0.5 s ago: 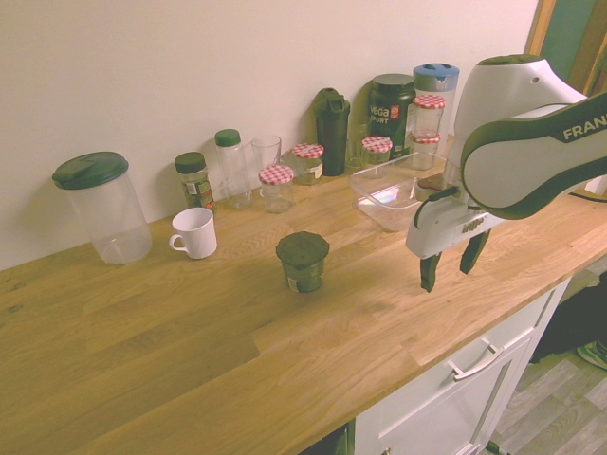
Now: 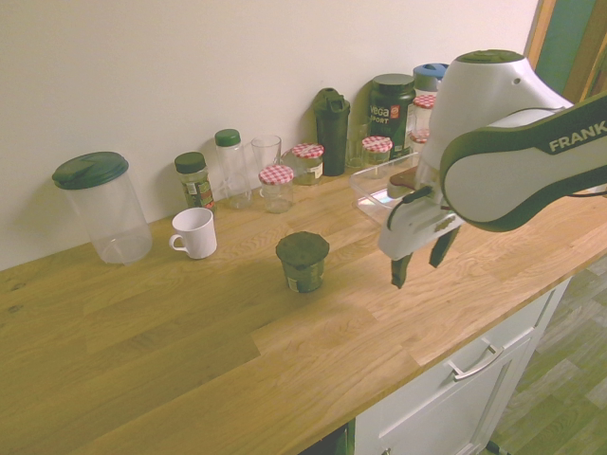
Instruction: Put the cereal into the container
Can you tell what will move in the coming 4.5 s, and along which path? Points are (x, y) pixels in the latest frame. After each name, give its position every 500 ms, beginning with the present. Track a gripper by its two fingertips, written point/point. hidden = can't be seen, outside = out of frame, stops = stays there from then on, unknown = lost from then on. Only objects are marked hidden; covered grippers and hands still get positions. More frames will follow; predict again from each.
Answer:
dark cereal cup: (303, 262) (303, 262) (303, 262) (303, 261) (304, 259) (332, 184) (391, 152) (436, 157) (422, 172) (418, 179)
robot gripper: (397, 287)/(433, 266) (358, 287)/(394, 267) (319, 287)/(355, 267) (288, 286)/(324, 267) (290, 283)/(324, 266) (316, 204)/(352, 191) (374, 166)/(408, 159) (417, 170)/(451, 164) (405, 185)/(437, 178) (400, 191)/(434, 185)

